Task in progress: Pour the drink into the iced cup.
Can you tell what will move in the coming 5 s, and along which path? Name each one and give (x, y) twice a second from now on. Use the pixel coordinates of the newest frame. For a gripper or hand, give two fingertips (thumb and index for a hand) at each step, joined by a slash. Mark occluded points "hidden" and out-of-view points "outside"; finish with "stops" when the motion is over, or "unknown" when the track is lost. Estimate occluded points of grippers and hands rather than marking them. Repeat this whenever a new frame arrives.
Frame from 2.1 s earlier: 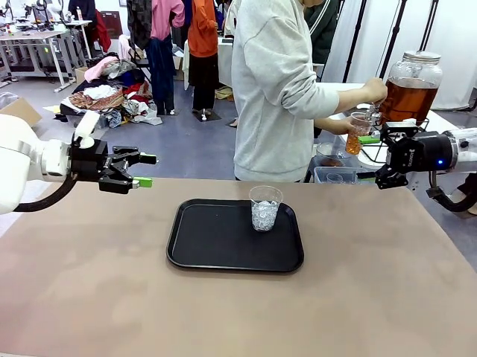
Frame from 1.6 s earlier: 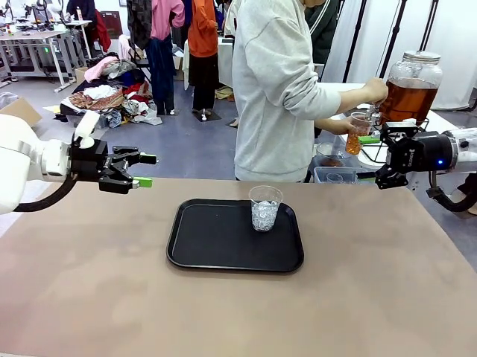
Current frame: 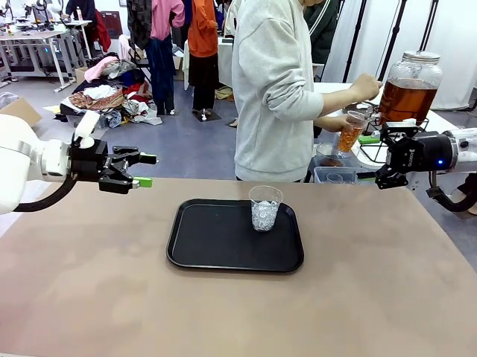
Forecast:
clear plastic cup of iced tea: (351, 131) (338, 126) (371, 101) (376, 104) (380, 107) hidden hidden hidden hidden hidden hidden
hand on the left: (377, 89)/(381, 86) (371, 96)/(375, 94) (328, 123)/(331, 127) (321, 131)/(322, 135) (314, 139)/(313, 143) (287, 161)/(285, 166) (250, 178)/(245, 183) (230, 176)/(225, 181) (220, 177)/(215, 182) (211, 177)/(205, 183) (203, 178)/(196, 184)
hand on the right: (351, 126)/(359, 121) (338, 120)/(347, 116) (373, 100)/(379, 91) (373, 104)/(380, 95) (373, 108)/(380, 99) (357, 118)/(361, 109) (319, 158)/(327, 158) (314, 168)/(319, 170) (302, 161)/(303, 169) (290, 153)/(288, 167) (279, 149)/(275, 169)

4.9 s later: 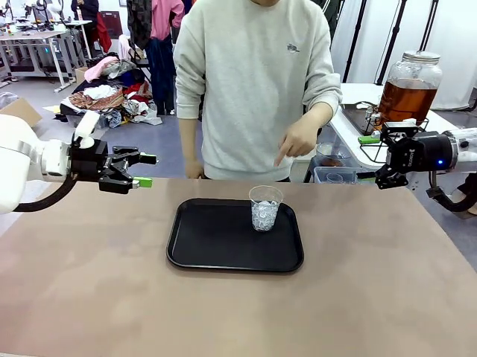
hand on the right: (280, 147)/(275, 166) (277, 156)/(274, 179) (268, 164)/(266, 189) (267, 162)/(266, 189) (267, 159)/(267, 185) (267, 157)/(267, 182) (266, 154)/(266, 178) (265, 153)/(265, 177) (264, 153)/(264, 176) (266, 152)/(267, 176) (269, 152)/(270, 176)
robot's right gripper: (358, 176)/(359, 142) (358, 176)/(359, 142) (358, 176)/(359, 142) (358, 176)/(359, 142) (358, 171)/(362, 141) (359, 170)/(361, 163) (356, 170)/(356, 168) (353, 170)/(354, 170) (330, 183)/(335, 197) (319, 184)/(323, 202) (319, 185)/(323, 203)

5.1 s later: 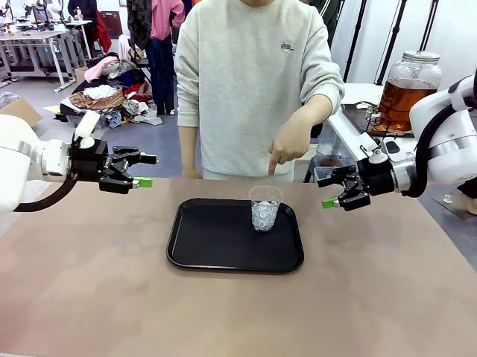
hand on the right: (270, 152)/(271, 176) (266, 151)/(267, 176) (265, 152)/(265, 176) (264, 154)/(264, 177) (266, 155)/(265, 178) (266, 152)/(265, 175) (272, 139)/(268, 159) (289, 166)/(293, 174) (289, 181)/(294, 186) stops
robot's right gripper: (319, 185)/(323, 203) (302, 190)/(307, 210) (293, 194)/(299, 214) (286, 197)/(294, 217) (282, 198)/(289, 217) (282, 198)/(289, 217) (278, 200)/(285, 220) (274, 199)/(281, 218) (270, 201)/(277, 220) (265, 202)/(272, 221) (260, 203)/(267, 221)

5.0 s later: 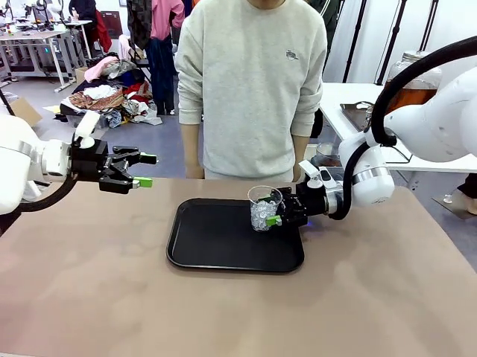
clear plastic cup of ice: (264, 208) (264, 208) (264, 208) (263, 207) (265, 198) (268, 183) (269, 172) (270, 162) (271, 151) stops
hand on the right: (292, 181)/(297, 186) (291, 181)/(296, 186) (291, 181)/(295, 186) (291, 181)/(295, 186) (292, 180)/(296, 185) (294, 175)/(298, 181) (283, 151)/(291, 156) (269, 125)/(280, 127) (254, 98)/(270, 98) (250, 126)/(284, 126) (252, 137)/(282, 140)
robot's right gripper: (260, 203)/(267, 221) (255, 201)/(261, 218) (253, 201)/(259, 216) (253, 201)/(259, 216) (256, 186)/(262, 202) (256, 172)/(264, 188) (259, 152)/(266, 168) (259, 138)/(264, 154) stops

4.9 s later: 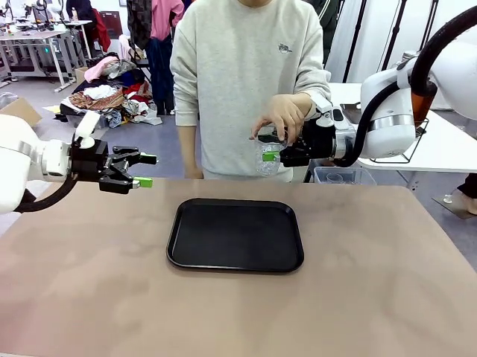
clear plastic cup of ice: (271, 151) (270, 150) (269, 149) (269, 149) (269, 147) (270, 147) (270, 144) (271, 143) (272, 138) (299, 109) (324, 113)
hand on the left: (203, 178)/(197, 185) (203, 178)/(197, 185) (201, 178)/(196, 185) (200, 178)/(195, 185) (201, 178)/(195, 185) (201, 178)/(195, 185) (200, 178)/(195, 185) (201, 178)/(195, 185) (203, 177)/(197, 184) (260, 128)/(259, 135) (318, 114)/(319, 120)
hand on the right: (252, 138)/(282, 140) (253, 137)/(281, 141) (253, 136)/(279, 139) (253, 136)/(278, 138) (253, 134)/(278, 136) (253, 133)/(277, 135) (253, 132)/(275, 131) (254, 131)/(276, 129) (258, 123)/(277, 120) (286, 91)/(305, 91) (315, 100)/(332, 99)
robot's right gripper: (259, 140)/(264, 155) (259, 140)/(264, 155) (259, 140)/(264, 155) (259, 140)/(264, 155) (261, 139)/(267, 156) (275, 142)/(281, 158) (291, 154)/(297, 169) (301, 157)/(306, 173) stops

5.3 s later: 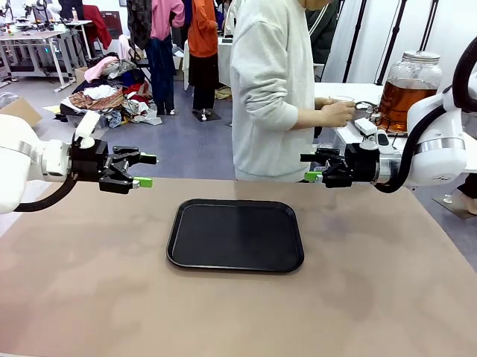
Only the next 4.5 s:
clear plastic cup of ice: (340, 115) (346, 124) (355, 132) (360, 132) stops
hand on the left: (353, 106)/(355, 111) (364, 104)/(367, 106) (375, 100)/(379, 99) (379, 101)/(382, 101) (381, 102)/(385, 101) stops
hand on the right: (332, 105)/(349, 103) (341, 119)/(355, 115) (351, 133)/(361, 126) (357, 133)/(367, 126) stops

